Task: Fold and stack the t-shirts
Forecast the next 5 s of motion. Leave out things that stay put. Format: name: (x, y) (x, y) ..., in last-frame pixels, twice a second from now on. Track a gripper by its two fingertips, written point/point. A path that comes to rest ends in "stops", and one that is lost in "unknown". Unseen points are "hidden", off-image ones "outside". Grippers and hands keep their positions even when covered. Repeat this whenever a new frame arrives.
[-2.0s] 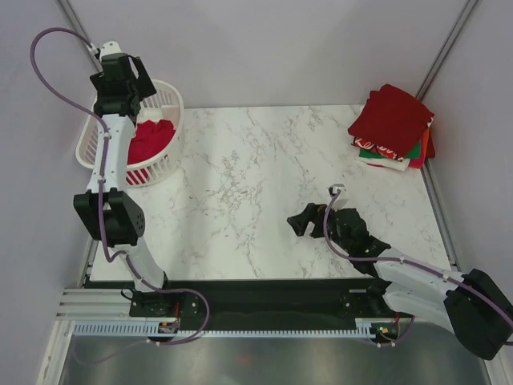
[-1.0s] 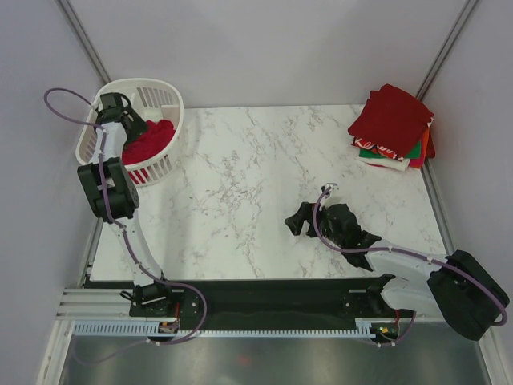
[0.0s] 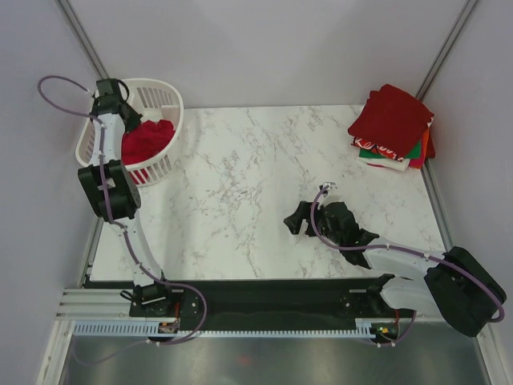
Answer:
crimson t-shirt: (146, 144) (232, 35) (319, 198) (337, 223) stops
robot's left gripper: (139, 124)/(139, 124) (162, 26)/(169, 25) (191, 193)/(215, 185) (224, 207)/(248, 205) (270, 220)/(293, 225) (278, 223)/(300, 230) (283, 218)/(305, 225) (277, 216)/(299, 224) (280, 215)/(297, 221) (282, 220)/(294, 225) (287, 219)/(287, 219)
robot's right gripper: (285, 220)/(305, 219) (295, 212)/(315, 210) (339, 187)/(364, 190) (336, 204)/(362, 213) (335, 208)/(362, 217) stops

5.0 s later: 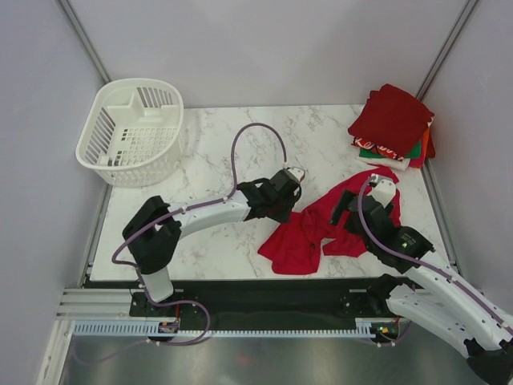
crimson t-shirt: (335, 222) (323, 219) (307, 221) (271, 239) stops
robot's left gripper: (288, 217)/(288, 217) (270, 192)/(270, 192) (237, 195)/(237, 195) (228, 190)/(228, 190) (225, 194)/(225, 194) stops
robot's right gripper: (333, 210)/(360, 218) (319, 214)/(345, 219) (304, 229)/(327, 232) (245, 253)/(268, 245) (318, 201)/(338, 206) (329, 216)/(340, 220) (331, 219)/(340, 223) (333, 219)/(337, 221) stops

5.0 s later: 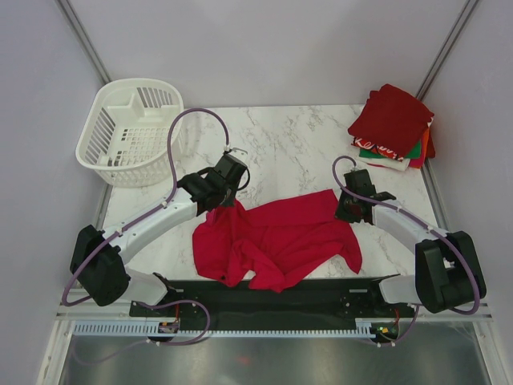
crimson t-shirt: (271, 239) (271, 226) (269, 186) (260, 199) (298, 211) (265, 192) (255, 187) (253, 187) (265, 193) (275, 198) (277, 199)
robot's left gripper: (225, 196)/(225, 196) (222, 186)/(222, 186) (186, 141)/(186, 141) (106, 168)/(106, 168) (213, 94)/(213, 94) (222, 115)/(241, 129) (207, 102)/(234, 111) (193, 176)/(219, 180) (190, 183)/(215, 185) (204, 203)/(225, 202) (219, 213)/(238, 210)
robot's right gripper: (336, 216)/(336, 216) (336, 184)/(336, 184) (380, 137)/(380, 137) (479, 184)/(479, 184) (387, 95)/(387, 95) (343, 117)/(365, 125) (321, 128)/(345, 136) (290, 205)/(308, 211) (328, 205)/(343, 218) (321, 190)/(343, 198) (280, 194)/(296, 200)

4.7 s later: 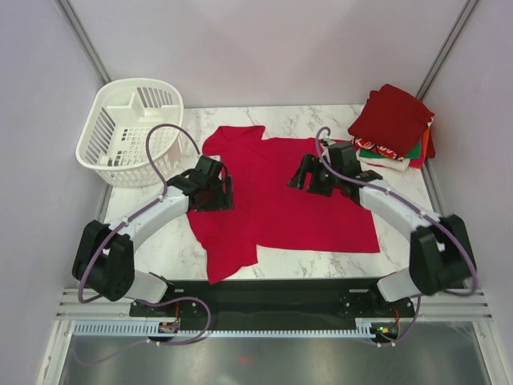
crimson t-shirt: (275, 198) (279, 200) (286, 213) (290, 221) (290, 221) (288, 219) stops
robot's left gripper: (211, 208)/(231, 207) (225, 220)/(243, 217) (233, 249)/(254, 248) (233, 182)/(252, 182) (226, 157)/(237, 155) (229, 158)/(238, 157) (229, 159)/(238, 157) (233, 158)/(234, 158) (233, 146)/(233, 146) (214, 126)/(223, 119) (243, 138)/(243, 138)
robot's right gripper: (289, 185)/(307, 190) (284, 198)/(300, 205) (300, 221)/(319, 229) (304, 205)/(324, 211) (299, 216)/(317, 220) (294, 211)/(311, 216) stops

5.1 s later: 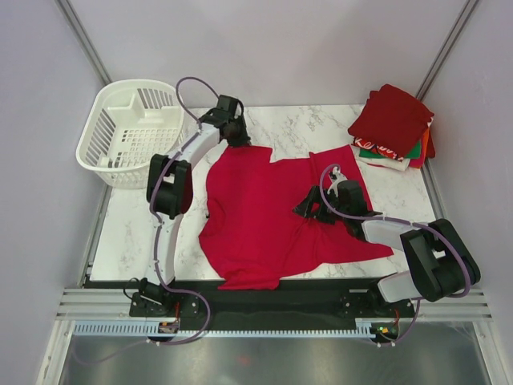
crimson t-shirt: (287, 217) (287, 217) (287, 216) (287, 215) (287, 214) (275, 199) (269, 191) stops
robot's left gripper: (250, 145)/(250, 145) (247, 150)/(247, 150) (231, 121)/(244, 118) (229, 152)/(241, 151) (229, 180)/(241, 179) (218, 151)/(228, 150) (199, 137)/(213, 136) (203, 132)/(230, 131) (196, 256)/(219, 249) (205, 274)/(225, 265) (220, 269)/(220, 269)
robot's right gripper: (293, 211)/(310, 215) (293, 211)/(310, 215) (293, 211)/(309, 215) (306, 177)/(328, 181) (319, 168)/(339, 174) (310, 150)/(329, 156) (304, 138)/(323, 145) (304, 127)/(324, 135) (311, 187)/(334, 194) (313, 188)/(336, 194) (322, 194)/(346, 200)

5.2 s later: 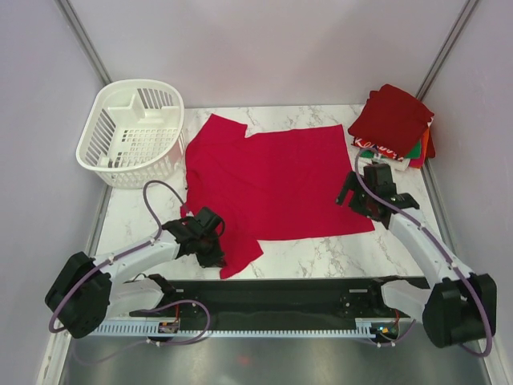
crimson t-shirt: (269, 189) (269, 189) (269, 188) (268, 189) (268, 191) (268, 188) (269, 179) stops
robot's left gripper: (224, 264)/(224, 264) (228, 255)/(228, 255) (228, 253)/(228, 253) (225, 250)/(225, 250) (210, 254)/(210, 254) (207, 234)/(207, 234) (211, 180)/(211, 180) (213, 167)/(214, 167) (202, 170)/(210, 169) (192, 194)/(208, 192) (181, 218)/(197, 216)
robot's right gripper: (337, 200)/(360, 210) (360, 222)/(376, 235) (364, 226)/(369, 231) (363, 225)/(363, 225) (364, 218)/(364, 218) (361, 213)/(361, 213) (354, 181)/(354, 181) (346, 171)/(348, 172) (346, 168)/(364, 182) (341, 199)/(360, 211) (351, 201)/(357, 205)

